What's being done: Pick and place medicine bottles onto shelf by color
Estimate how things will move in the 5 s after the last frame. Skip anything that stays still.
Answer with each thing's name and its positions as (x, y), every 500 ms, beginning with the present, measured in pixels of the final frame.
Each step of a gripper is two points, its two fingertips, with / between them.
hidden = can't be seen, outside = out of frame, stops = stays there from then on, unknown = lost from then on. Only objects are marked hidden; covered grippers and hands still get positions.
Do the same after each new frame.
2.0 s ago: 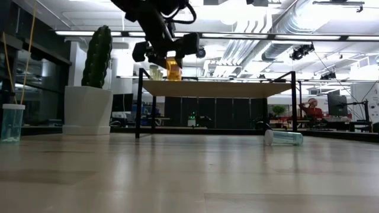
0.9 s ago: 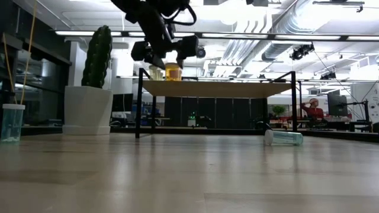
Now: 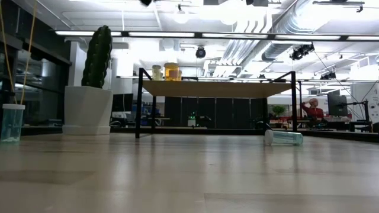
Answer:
robot's right gripper: outside outside/(211, 0) (169, 36)/(169, 36) (170, 74)/(170, 74) (174, 75)/(174, 75) (236, 55)/(236, 55) outside outside outside stops

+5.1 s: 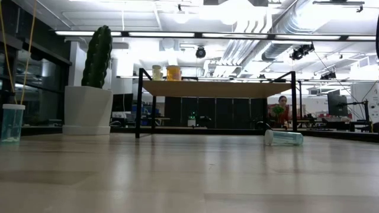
orange medicine bottle: hidden hidden hidden hidden hidden hidden hidden hidden hidden (254, 9) (208, 20)
robot's right gripper: outside outside outside outside outside outside outside outside outside outside/(264, 9) (206, 13)/(215, 23)

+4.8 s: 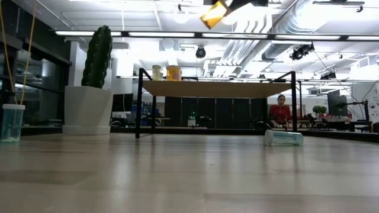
orange medicine bottle: (216, 14) (195, 28) (189, 34) (191, 35) (191, 34) (191, 36) (179, 58) (177, 69) (177, 70) stops
robot's left gripper: outside (182, 1)/(182, 1) (183, 25)/(183, 25) (177, 30)/(177, 30) (182, 37)/(182, 37) (171, 39)/(171, 39) outside outside stops
robot's right gripper: (213, 6)/(223, 16) (194, 21)/(202, 30) (188, 27)/(195, 35) (189, 27)/(196, 36) (186, 25)/(193, 33) (187, 27)/(195, 34) (168, 52)/(176, 56) (171, 63)/(180, 65) (171, 63)/(180, 65) (170, 63)/(180, 65) (167, 62)/(179, 65)

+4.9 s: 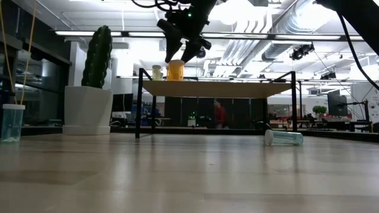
robot's right gripper: (167, 63)/(180, 66) (193, 60)/(202, 61) (232, 60)/(239, 62) (247, 15)/(256, 35) (248, 10)/(256, 31) (241, 21)/(246, 43) (286, 98)/(287, 104) (279, 113)/(283, 116) (279, 131)/(284, 128) (280, 132)/(276, 131) (273, 139)/(268, 139)

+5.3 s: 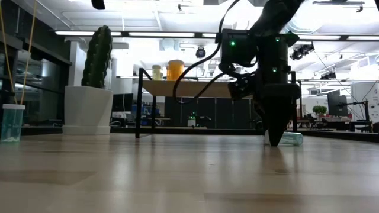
teal medicine bottle: (284, 138) (283, 138) (279, 131) (291, 108) (223, 53) (200, 66) (191, 76) (193, 79) stops
robot's right gripper: (275, 147)/(270, 145) (273, 148)/(270, 145) (269, 142)/(267, 141) (283, 113)/(282, 116) (215, 43)/(218, 49) (194, 58)/(199, 61) (186, 72)/(191, 73) (187, 74)/(192, 76) (188, 74)/(193, 76) (187, 78)/(195, 80) (191, 72)/(202, 75)

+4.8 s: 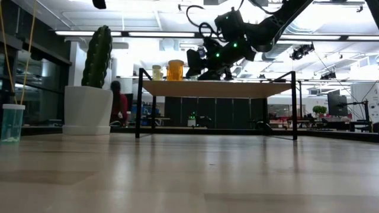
teal medicine bottle: hidden hidden hidden hidden hidden hidden hidden hidden (200, 18) (191, 17) (194, 17)
robot's left gripper: outside outside outside outside outside outside outside outside (177, 6)/(177, 6) (183, 15)/(183, 15) (187, 19)/(187, 19)
robot's right gripper: (186, 75)/(197, 79) (205, 60)/(214, 66) outside/(351, 20) outside outside outside outside (254, 8)/(258, 16) (203, 17)/(206, 22) (193, 15)/(196, 20) (187, 11)/(191, 17)

